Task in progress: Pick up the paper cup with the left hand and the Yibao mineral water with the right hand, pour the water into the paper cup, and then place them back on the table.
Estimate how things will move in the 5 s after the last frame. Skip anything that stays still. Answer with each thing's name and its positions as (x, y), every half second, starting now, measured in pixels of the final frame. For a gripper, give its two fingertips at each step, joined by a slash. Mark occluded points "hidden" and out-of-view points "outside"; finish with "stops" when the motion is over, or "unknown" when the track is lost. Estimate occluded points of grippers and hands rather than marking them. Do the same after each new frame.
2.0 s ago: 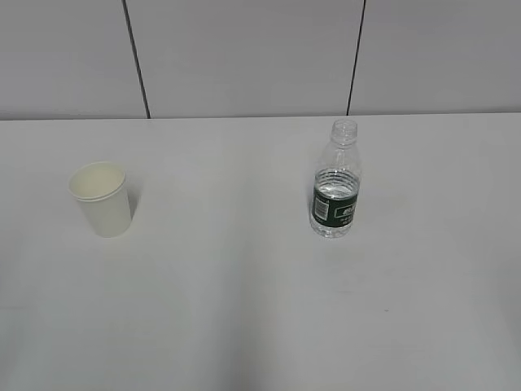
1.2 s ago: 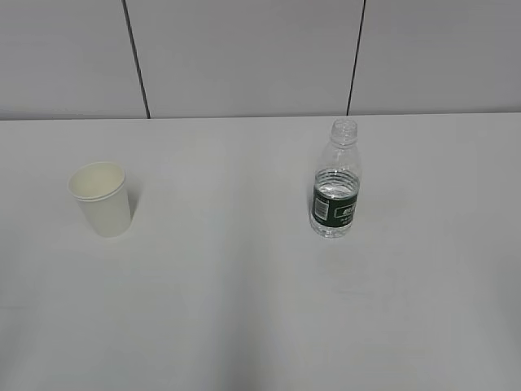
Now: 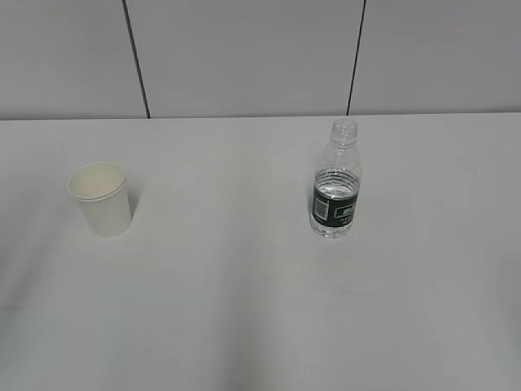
robot's left gripper: outside outside outside/(28, 173) (51, 205)/(92, 217) (76, 215)/(114, 225) (71, 236)/(110, 244) (87, 212)/(124, 219) (97, 200)/(133, 206) (94, 204)/(130, 210) (94, 204)/(130, 210) (95, 199)/(131, 204)

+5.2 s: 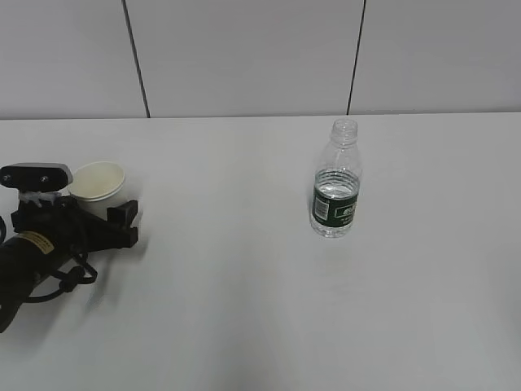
white paper cup: (103, 199) (102, 196) (121, 196) (110, 149) (99, 135) (95, 127) (98, 122) (111, 133) (116, 145) (113, 147) (111, 147)
robot's left gripper: (96, 199)/(131, 204) (102, 199)/(125, 203) (121, 199)/(144, 206) (114, 151)/(142, 161) (105, 141)/(134, 150) (104, 133)/(132, 142) (105, 132)/(131, 142) (126, 144)/(148, 159) (126, 148)/(148, 162) (122, 150)/(145, 164) (120, 150)/(143, 165)

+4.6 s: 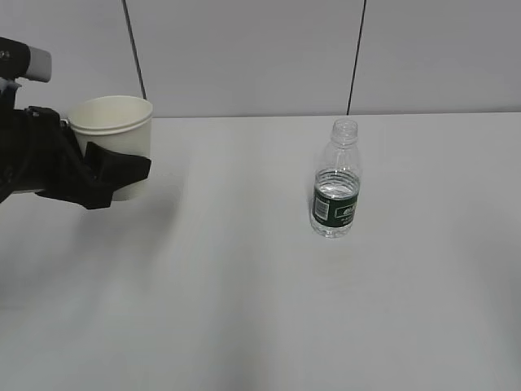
robot's right gripper: outside outside (457, 196)/(509, 172) (398, 219)/(440, 198) (347, 241)/(375, 211) (335, 211)/(362, 185) (338, 202)/(368, 178) (349, 163)/(382, 138) (401, 186)/(434, 166) (388, 159)/(418, 142) (357, 165)/(384, 141)

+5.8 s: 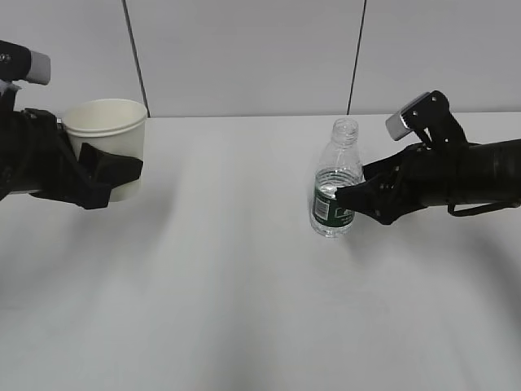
white paper cup: (107, 148) (107, 148) (107, 148) (107, 148) (107, 148) (107, 147) (113, 129) (130, 106) (168, 119) (176, 126) (176, 129)
clear water bottle with green label: (336, 182) (333, 179) (330, 175) (328, 173) (327, 175) (326, 173) (331, 153) (337, 120) (321, 80) (287, 66) (268, 63)
robot's left gripper: (115, 152)/(137, 166) (115, 152)/(137, 166) (115, 152)/(137, 165) (115, 152)/(137, 165) (115, 152)/(137, 165) (115, 151)/(137, 164) (122, 131)/(144, 143) (141, 107)/(160, 119) (185, 125)/(202, 141) (189, 131)/(206, 146) (189, 132)/(207, 147)
robot's right gripper: (338, 205)/(360, 182) (331, 202)/(353, 180) (325, 189)/(345, 167) (318, 190)/(337, 168) (321, 188)/(335, 171) (318, 186)/(332, 169) (326, 162)/(341, 146) (337, 132)/(353, 113) (317, 90)/(331, 66) (289, 75)/(297, 44) (268, 79)/(271, 42)

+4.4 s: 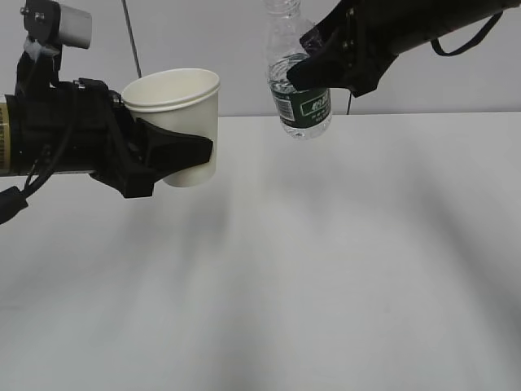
white paper cup: (176, 126) (176, 128) (179, 133) (190, 133) (201, 134) (213, 135) (219, 126) (220, 122) (219, 119) (217, 115) (220, 111)
clear water bottle with green label: (296, 68) (265, 63) (276, 64) (275, 64) (276, 65) (277, 66) (270, 52) (269, 36) (271, 26) (272, 21) (267, 14)
robot's left gripper: (189, 131)/(206, 146) (189, 132)/(207, 147) (193, 141)/(209, 157) (205, 135)/(220, 152) (211, 122)/(224, 142) (222, 137)/(234, 157) (231, 130)/(244, 151) (231, 125)/(244, 144) (230, 122)/(244, 141) (229, 119)/(244, 137) (233, 116)/(248, 134)
robot's right gripper: (293, 79)/(303, 50) (264, 79)/(268, 41) (279, 80)/(280, 41) (278, 81)/(278, 41) (283, 81)/(280, 40) (284, 82)/(278, 40) (272, 70)/(263, 27) (274, 59)/(260, 15) (275, 50)/(257, 7) (276, 41)/outside (273, 35)/outside

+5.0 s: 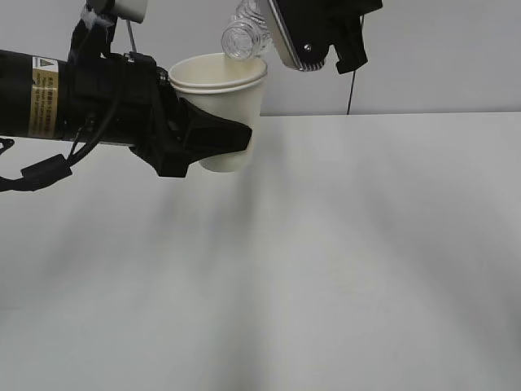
clear water bottle with green label: (267, 14) (266, 12) (261, 9) (261, 6) (263, 3) (262, 3) (258, 3) stops
robot's right gripper: (274, 35)/outside (272, 32)/outside (270, 25)/outside (271, 20)/outside (272, 13)/outside (272, 12)/outside (266, 12)/outside (265, 12)/outside (266, 10)/outside (266, 4)/outside (266, 4)/outside

